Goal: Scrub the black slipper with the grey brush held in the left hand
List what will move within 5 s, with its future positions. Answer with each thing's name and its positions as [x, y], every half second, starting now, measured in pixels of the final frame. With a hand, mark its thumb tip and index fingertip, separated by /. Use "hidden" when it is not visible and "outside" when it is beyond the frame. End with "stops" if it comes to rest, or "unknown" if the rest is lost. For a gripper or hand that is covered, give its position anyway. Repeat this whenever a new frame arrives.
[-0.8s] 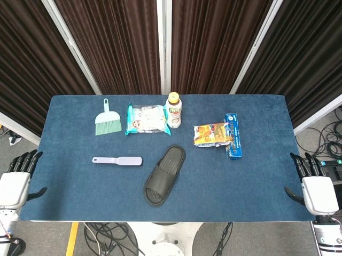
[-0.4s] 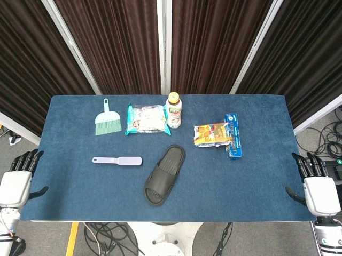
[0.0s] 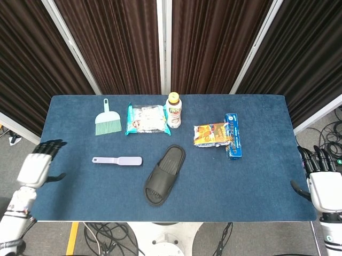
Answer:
grey long-handled brush: [117, 161] [117, 161] [117, 161] [117, 161] [117, 164] [121, 160] [124, 168] [129, 181] [138, 184] [143, 181] [145, 182]
left robot hand: [65, 174]/[67, 142] [92, 171]/[97, 149] [104, 171]/[109, 154] [107, 174]/[111, 158] [112, 174]/[113, 162] [115, 167]/[116, 158] [117, 175]/[118, 164] [121, 187]/[124, 175] [130, 188]/[134, 178] [136, 186]/[140, 176] [139, 186]/[143, 177]
right robot hand: [291, 181]/[298, 147] [282, 182]/[285, 147] [279, 183]/[281, 148] [281, 184]/[284, 149] [284, 185]/[287, 150] [281, 186]/[285, 151] [247, 183]/[237, 153] [209, 177]/[187, 153] [185, 170]/[163, 152] [178, 168]/[159, 152] [178, 167]/[160, 152]

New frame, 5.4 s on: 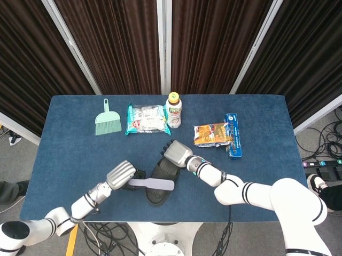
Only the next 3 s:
grey long-handled brush: [147, 183] [146, 186] [146, 185] [144, 185] [138, 185] [125, 168] [116, 159]
left robot hand: [140, 187]/[144, 177] [142, 192]/[145, 182] [142, 191]/[145, 181] [141, 192]/[143, 182] [135, 193]/[138, 182] [122, 177]/[123, 166] [112, 167]/[113, 147]
right robot hand: [178, 168]/[161, 153] [178, 168]/[160, 153] [178, 168]/[160, 153] [178, 168]/[161, 153] [179, 169]/[159, 152] [187, 163]/[165, 141] [211, 157]/[191, 129]

